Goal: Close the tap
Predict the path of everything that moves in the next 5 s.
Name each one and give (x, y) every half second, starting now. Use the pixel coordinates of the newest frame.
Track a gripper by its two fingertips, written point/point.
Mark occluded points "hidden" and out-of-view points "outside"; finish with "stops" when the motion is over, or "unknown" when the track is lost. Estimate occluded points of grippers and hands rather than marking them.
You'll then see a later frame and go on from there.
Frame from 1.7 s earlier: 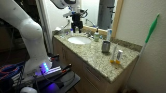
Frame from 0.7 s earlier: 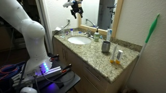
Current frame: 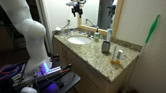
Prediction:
gripper: (81, 18)/(75, 17) (80, 21)/(75, 19) (83, 22)/(78, 20) (82, 25)/(78, 23) (86, 27)/(82, 25) (86, 27)/(83, 25) (87, 29)/(84, 27) (88, 30)/(85, 28) (89, 31)/(86, 29) (88, 31)/(87, 30) (88, 31)/(87, 30)

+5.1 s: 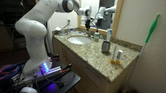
gripper: (88, 31)/(87, 30) (87, 32)/(86, 31) (87, 32)/(86, 31) (86, 32)/(85, 31) (84, 31)/(81, 30) (86, 30)/(83, 29) (87, 30)/(85, 29) (92, 28)/(91, 28) (89, 30)/(87, 28) stops

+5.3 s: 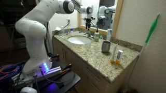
gripper: (88, 30)/(86, 29) (88, 31)/(86, 30) (87, 31)/(85, 30) (86, 31)/(85, 31) (88, 30)/(87, 29) (92, 30)/(90, 28) (90, 29)/(89, 28) (89, 30)/(87, 29) (87, 30)/(85, 29) stops

